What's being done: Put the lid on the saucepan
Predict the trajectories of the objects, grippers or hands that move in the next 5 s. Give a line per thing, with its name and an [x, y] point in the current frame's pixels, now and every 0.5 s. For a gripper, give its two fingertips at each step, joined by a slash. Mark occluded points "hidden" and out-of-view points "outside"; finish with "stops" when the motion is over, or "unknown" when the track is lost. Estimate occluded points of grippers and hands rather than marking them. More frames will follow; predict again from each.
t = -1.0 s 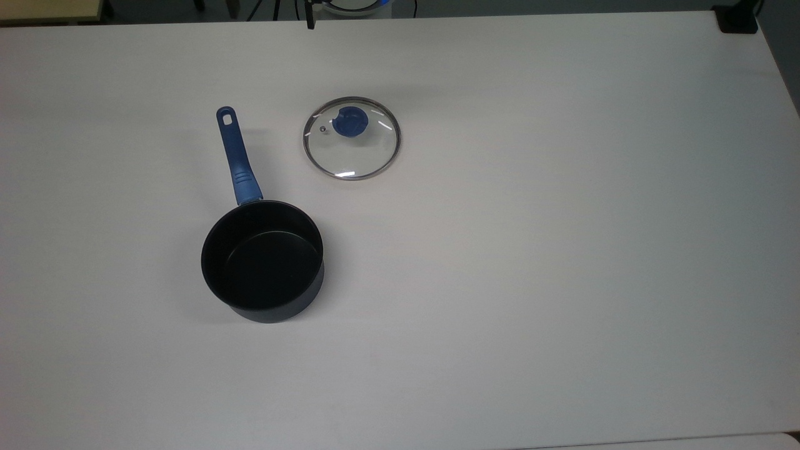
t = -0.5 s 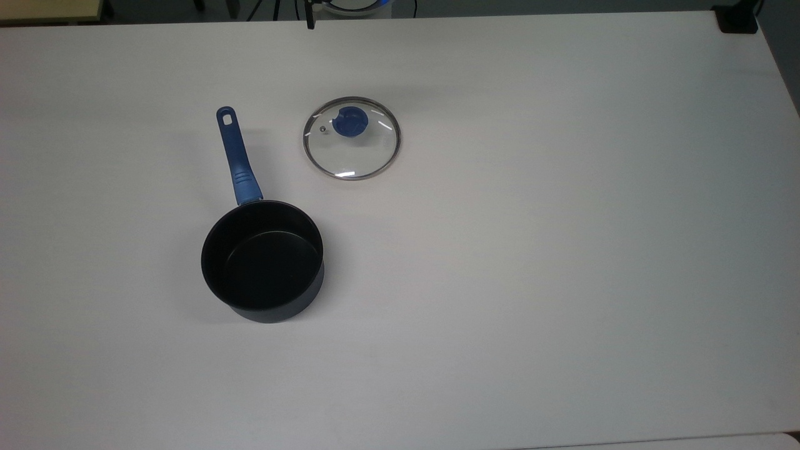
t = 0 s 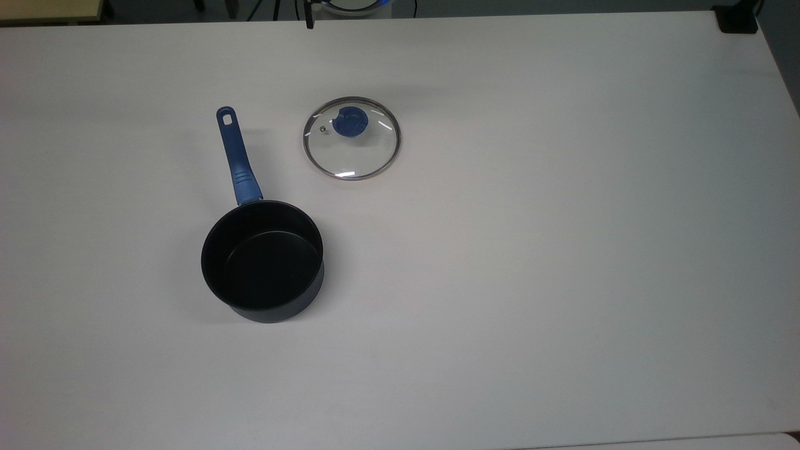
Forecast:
glass lid with blue knob: [351, 138] [351, 138] [351, 138] [351, 138] [350, 138] [346, 141] [299, 155] [248, 211] [258, 234] [261, 243] [257, 247]
gripper: [237, 20]/[306, 25] [245, 53]/[310, 36] [317, 98]/[372, 86] [332, 124]/[382, 128] [344, 133]/[376, 137] [343, 135]/[374, 140] [268, 127]/[300, 134] [238, 199]/[267, 210] [258, 228]/[286, 239] [260, 235]/[284, 248] [258, 245]/[279, 257]

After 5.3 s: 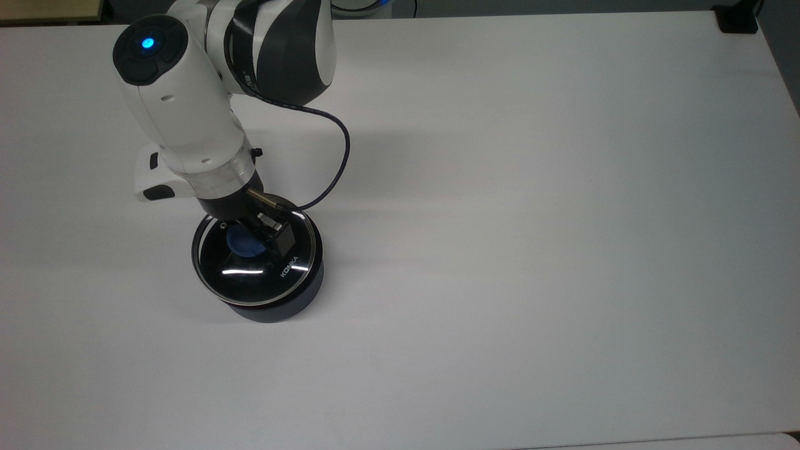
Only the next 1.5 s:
gripper: [253, 242]/[284, 260] [241, 231]/[288, 257] [210, 83]/[264, 105] outside

